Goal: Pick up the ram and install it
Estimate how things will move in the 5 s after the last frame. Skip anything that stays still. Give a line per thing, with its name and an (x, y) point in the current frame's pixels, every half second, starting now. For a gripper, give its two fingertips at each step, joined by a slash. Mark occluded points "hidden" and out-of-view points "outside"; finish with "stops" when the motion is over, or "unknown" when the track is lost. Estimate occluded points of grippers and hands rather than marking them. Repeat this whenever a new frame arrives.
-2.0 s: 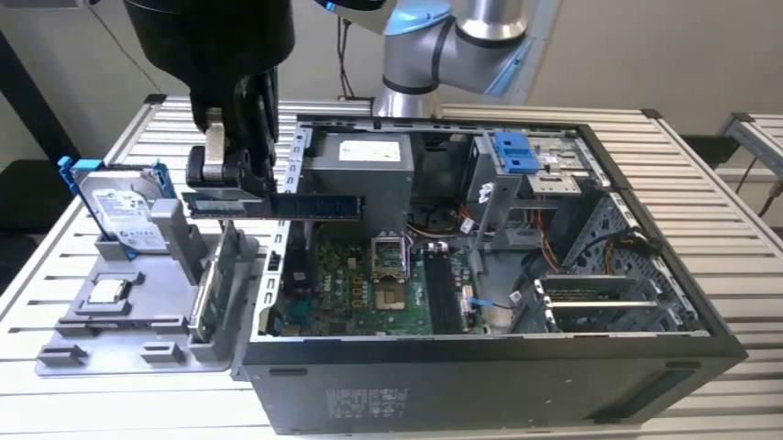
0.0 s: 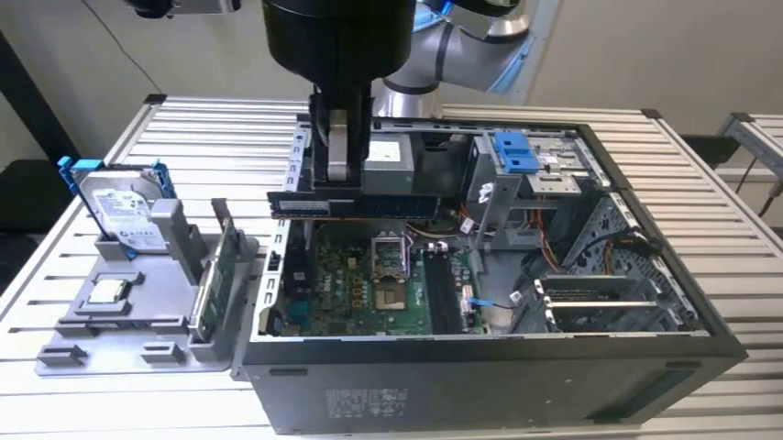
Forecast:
RAM stick: (354, 205) (373, 205) (393, 205) (413, 205) (433, 205) (450, 205) (467, 205) (484, 205) (501, 205) (508, 205) (512, 205)
gripper: (348, 210)/(348, 214) (367, 210)/(367, 214) (386, 210)/(386, 214) (404, 209)/(405, 213) (422, 209)/(423, 213) (440, 209)/(440, 213) (456, 209)/(457, 212) (472, 208)/(473, 212) (486, 208)/(487, 212) (496, 208)/(497, 212) (496, 208)/(497, 212)

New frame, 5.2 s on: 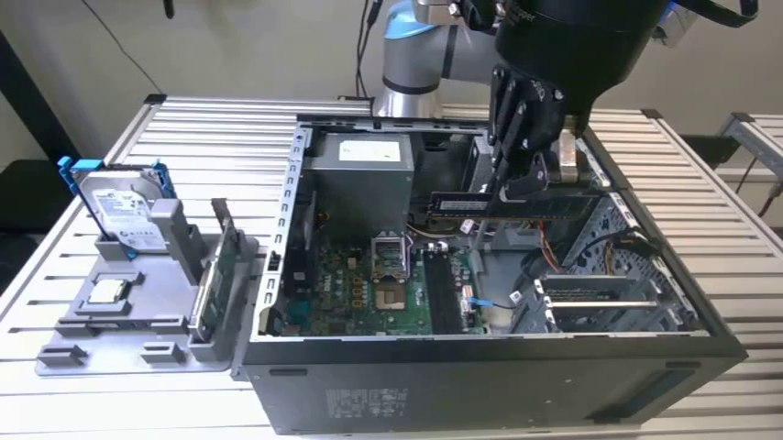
RAM stick: (514, 205) (511, 201) (509, 196) (507, 191) (505, 187) (501, 179) (498, 171) (495, 163) (493, 157) (491, 151) (489, 145)
gripper: (496, 208)/(497, 212) (496, 208)/(497, 211) (494, 203)/(496, 207) (492, 197)/(493, 200) (489, 189)/(490, 192) (486, 180)/(487, 183) (483, 172)/(484, 175) (480, 165)/(481, 168) (478, 158)/(479, 161) (476, 152)/(477, 155) (474, 147)/(475, 150)

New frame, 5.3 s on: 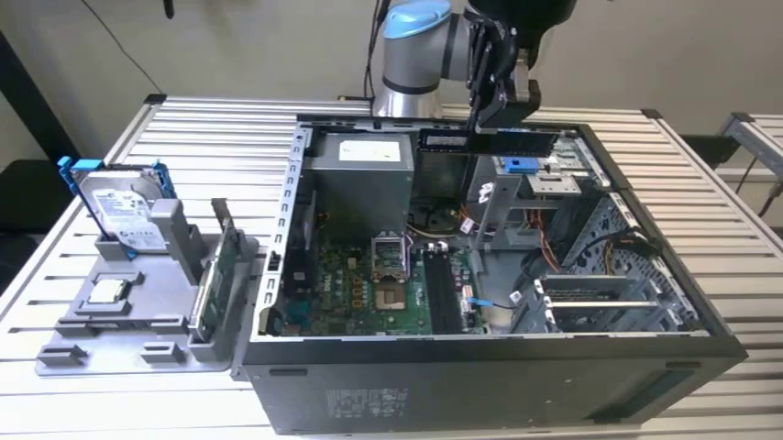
RAM stick: (488, 142) (486, 137) (484, 133) (483, 130) stops
gripper: (473, 145)/(474, 148) (472, 141)/(472, 144) (470, 137)/(471, 140) (469, 133)/(470, 136) (468, 130)/(468, 132) stops

